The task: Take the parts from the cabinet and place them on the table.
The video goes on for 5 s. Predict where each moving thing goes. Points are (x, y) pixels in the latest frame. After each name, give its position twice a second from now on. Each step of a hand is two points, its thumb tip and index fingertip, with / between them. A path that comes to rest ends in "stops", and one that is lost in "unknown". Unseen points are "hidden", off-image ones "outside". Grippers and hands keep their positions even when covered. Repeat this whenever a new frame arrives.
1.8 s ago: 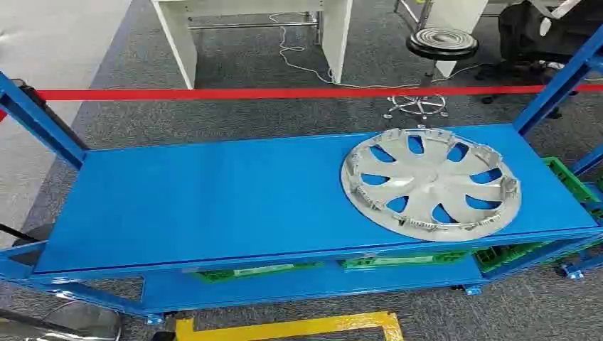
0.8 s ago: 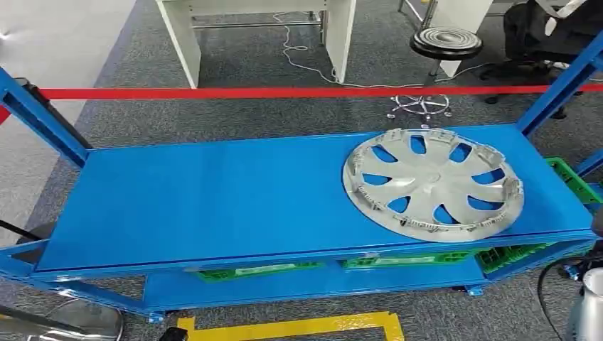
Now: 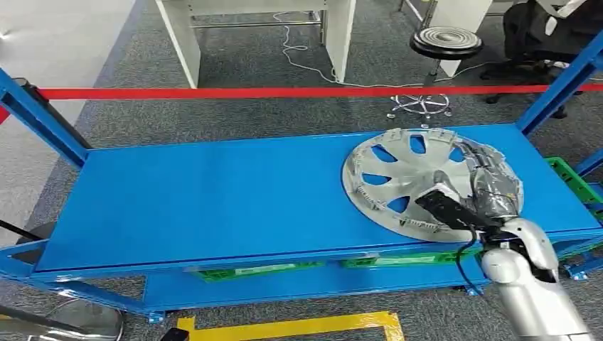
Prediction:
silver plastic hubcap: (432, 184) (432, 184) (429, 184) (426, 184) (422, 185) (417, 191) (412, 196) (410, 199) stops
right robot hand: (439, 172)/(459, 143) (437, 201)/(460, 174) (439, 215)/(459, 188) (443, 225)/(459, 198) (447, 232)/(461, 205) (456, 230)/(469, 202) (464, 228)/(478, 200) (473, 226)/(490, 198) (482, 223)/(505, 196) (491, 221)/(520, 194) (455, 220)/(482, 191)

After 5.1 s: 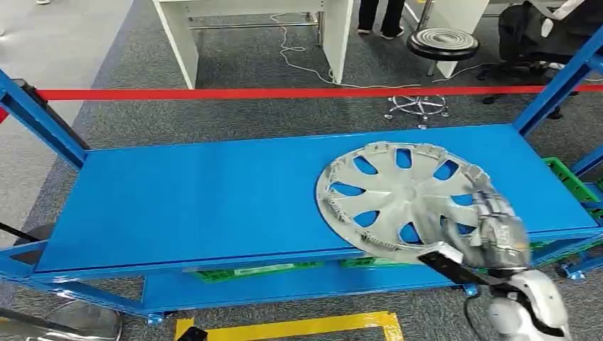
right robot hand: (446, 219)/(472, 190) (372, 228)/(382, 195) (360, 231)/(372, 199) (362, 228)/(377, 194) (365, 224)/(382, 189) (364, 229)/(381, 192) (357, 244)/(370, 208) (352, 257)/(362, 221) (364, 256)/(364, 220) (367, 256)/(364, 220) (382, 253)/(380, 219)

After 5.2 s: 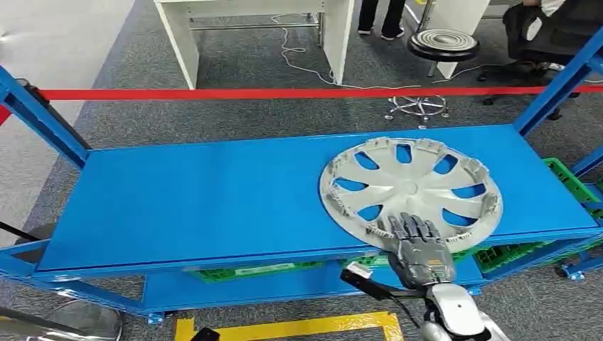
silver plastic hubcap: (412, 196) (418, 193) (422, 199) (426, 205) (434, 207) (457, 198) (480, 188) (484, 170) (488, 152) stops
right robot hand: (392, 252)/(391, 218) (415, 249)/(416, 218) (422, 253)/(421, 227) (429, 257)/(427, 236) (439, 259)/(435, 242) (465, 251)/(459, 235) (491, 243)/(482, 228) (505, 237)/(493, 220) (518, 230)/(504, 213) stops

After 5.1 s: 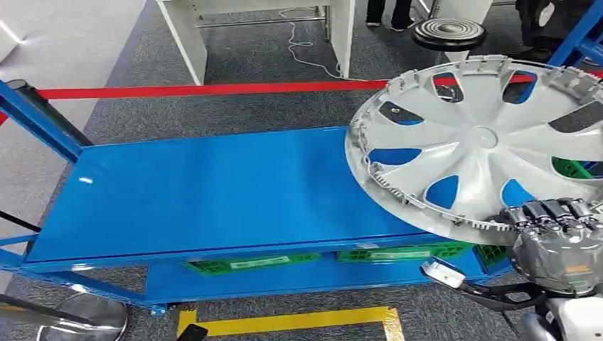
silver plastic hubcap: (485, 151) (483, 153) (481, 154) (476, 155) (476, 155) (490, 153) (489, 152) (477, 157) (469, 167) (477, 170) (477, 174)
right robot hand: (517, 231)/(502, 213) (517, 232)/(503, 214) (516, 233)/(501, 215) (516, 233)/(500, 216) (515, 233)/(500, 215) (526, 233)/(512, 215) (526, 232)/(512, 215) (521, 235)/(505, 219) (518, 241)/(501, 225) (524, 243)/(507, 227) (528, 244)/(511, 228)

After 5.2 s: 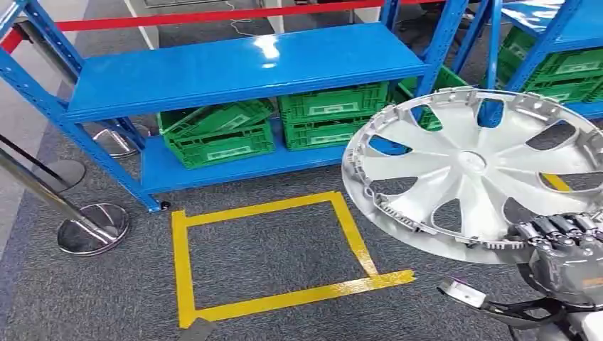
silver plastic hubcap: (477, 175) (481, 175) (478, 178) (471, 180) (466, 179) (464, 184) (459, 185) (456, 187) stops
right robot hand: (529, 245)/(513, 229) (531, 245)/(514, 229) (526, 246)/(509, 231) (520, 246)/(503, 231) (512, 245)/(495, 230) (509, 249)/(492, 234) (506, 250)/(488, 236) (502, 252)/(485, 239) stops

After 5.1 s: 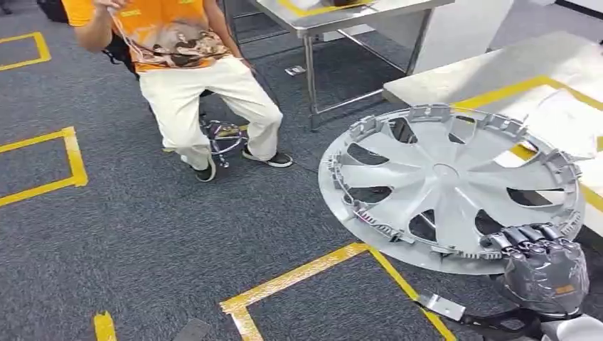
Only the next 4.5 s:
silver plastic hubcap: (451, 188) (454, 175) (466, 173) (459, 172) (445, 164) (452, 163) (447, 162) (432, 164) stops
right robot hand: (501, 253)/(483, 240) (499, 241)/(482, 226) (496, 237)/(478, 222) (494, 236)/(476, 221) (486, 230)/(468, 214) (478, 229)/(461, 213) stops

